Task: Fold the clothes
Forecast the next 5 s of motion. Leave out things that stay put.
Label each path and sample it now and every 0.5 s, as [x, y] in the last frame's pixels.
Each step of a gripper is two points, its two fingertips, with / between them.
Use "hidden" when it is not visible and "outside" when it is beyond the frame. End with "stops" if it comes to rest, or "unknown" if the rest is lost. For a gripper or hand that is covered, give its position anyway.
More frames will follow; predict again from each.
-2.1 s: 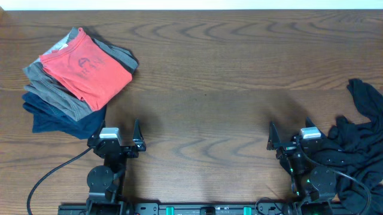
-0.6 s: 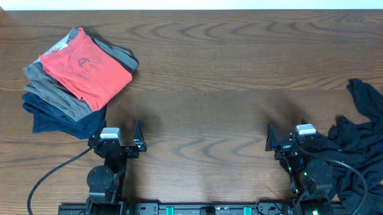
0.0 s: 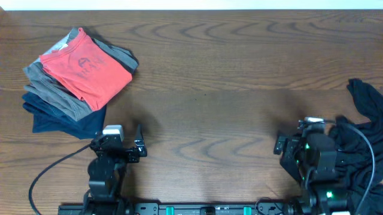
black t-shirt with white logo: [349, 152] [349, 152] [345, 146] [317, 127] [285, 110] [285, 110] [285, 110] [279, 107] [266, 101] [238, 90] [224, 88]
robot's left gripper: [109, 128]/[140, 127] [124, 125]/[153, 127] [133, 131]/[159, 131] [133, 122]/[160, 123] [134, 116]/[160, 118] [151, 117]/[175, 118] [182, 112]/[205, 118] [196, 98]/[205, 101] [191, 77]/[191, 77] [146, 77]/[171, 78] [154, 122]/[180, 121]
robot's right gripper: [279, 132]/[311, 136] [280, 141]/[310, 149] [292, 148]/[296, 149] [253, 98]/[253, 98] [227, 108]/[247, 108] [288, 131]/[314, 146] [292, 142]/[318, 159] stops

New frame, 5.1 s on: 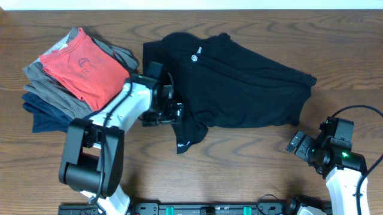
black t-shirt with white logo: [221, 88] [220, 89] [214, 95] [213, 95] [213, 95] [213, 93] [213, 89] [213, 89] [214, 91] [215, 96] [213, 92]
robot's left gripper: [160, 124]/[184, 122] [175, 140]/[176, 139] [152, 143]/[152, 143] [152, 141]/[152, 141] [152, 139]/[152, 139] [152, 138]/[153, 138] [165, 123]/[166, 123] [167, 122]/[167, 122] [165, 133]/[165, 132] stops
robot's right gripper: [292, 142]/[318, 159] [292, 143]/[317, 158] [282, 131]/[304, 144] [283, 103]/[304, 114] [275, 103]/[295, 114] [284, 95]/[288, 97] [299, 64]/[308, 69] [282, 107]/[298, 115] [276, 106]/[283, 109] [292, 118]/[292, 118] [289, 112]/[299, 116]

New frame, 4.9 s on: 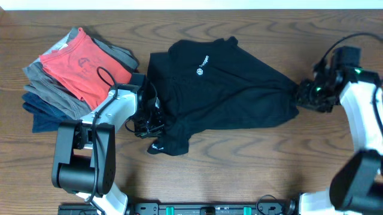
black t-shirt with white logo: [213, 92] [213, 92] [214, 93] [218, 96] [216, 91] [216, 91] [214, 91] [213, 91] [212, 91] [216, 88] [219, 86]
robot's left gripper: [165, 135]/[165, 135] [165, 133]/[165, 133] [165, 133]/[165, 133] [165, 133]/[165, 133] [165, 133]/[165, 133] [165, 133]/[165, 133] [165, 133]/[165, 133] [165, 133]/[165, 133] [165, 133]/[165, 133] [165, 133]/[165, 132] [159, 111]/[159, 111]
robot's right gripper: [291, 101]/[302, 106] [280, 124]/[293, 128] [272, 116]/[285, 121] [277, 130]/[277, 130] [279, 104]/[294, 110] [279, 112]/[293, 116] [279, 112]/[290, 113] [274, 110]/[286, 110] [279, 114]/[279, 114] [291, 109]/[291, 109] [318, 102]/[318, 102]

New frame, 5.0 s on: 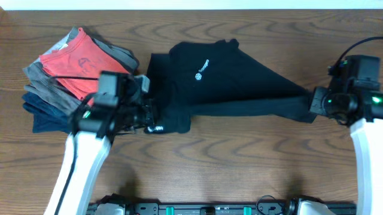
black t-shirt with white logo: [219, 86] [229, 95] [239, 105] [241, 67] [241, 28] [239, 34] [237, 62] [236, 90] [235, 94] stops
robot's left gripper: [159, 111]/[159, 111] [143, 84]/[144, 85] [140, 65]/[140, 65] [168, 27]/[168, 27] outside [167, 96]/[168, 96] [161, 158]/[162, 158] [165, 134]/[166, 134] [171, 111]/[172, 111] [167, 102]/[181, 100] [167, 120]/[177, 117]
robot's right gripper: [318, 102]/[318, 102] [341, 89]/[341, 89] [360, 75]/[360, 75] [342, 17]/[342, 17] [375, 2]/[375, 2] [337, 98]/[337, 98] [332, 142]/[332, 142] [329, 132]/[329, 132] [319, 114]/[319, 114] [310, 106]/[321, 112] [304, 114]/[312, 119]

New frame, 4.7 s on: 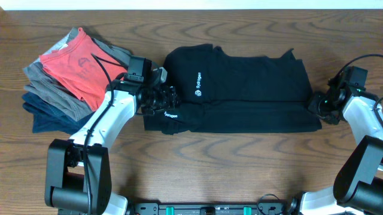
black t-shirt with white logo: [234, 93] [235, 95] [236, 96] [238, 98] [236, 105] [235, 112] stops
robot's left gripper: [165, 105]/[181, 102] [162, 118]/[174, 116] [158, 123]/[170, 121] [156, 128]/[168, 126] [154, 143]/[164, 141] [145, 105]/[171, 102] [158, 62]/[182, 63] [179, 62]/[198, 66] [188, 67]/[189, 68] [188, 68]/[189, 68] [186, 78]/[187, 78]
robot's right gripper: [306, 107]/[317, 113] [304, 116]/[310, 120] [304, 126]/[309, 129] [313, 135]/[317, 137] [317, 144]/[319, 145] [313, 121]/[324, 128] [304, 113]/[318, 121] [303, 113]/[317, 121] [306, 112]/[315, 116] [301, 71]/[315, 75] [291, 70]/[302, 74]

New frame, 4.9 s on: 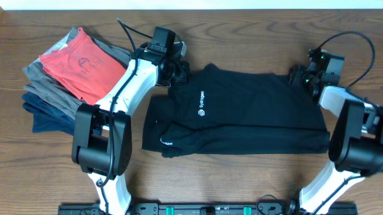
black t-shirt with white logo: [236, 113] [236, 113] [236, 116] [235, 124] [233, 132] [233, 133] [233, 133] [237, 132] [240, 130] [232, 131] [225, 132]
robot's left gripper: [186, 78]/[187, 78] [186, 78]/[187, 78] [184, 80]/[185, 80] [176, 96]/[177, 96] [171, 117]/[172, 117] [161, 138]/[177, 136] [161, 136]/[178, 134] [162, 135]/[178, 133] [163, 131]/[179, 130] stops
robot's right gripper: [291, 70]/[303, 73] [291, 68]/[299, 70] [297, 73]/[297, 73] [320, 102]/[320, 102] [334, 125]/[334, 125] [329, 127]/[346, 136] [317, 134]/[336, 144] [315, 137]/[318, 138] [327, 110]/[328, 110] [276, 121]/[278, 121] [250, 125]/[262, 122]

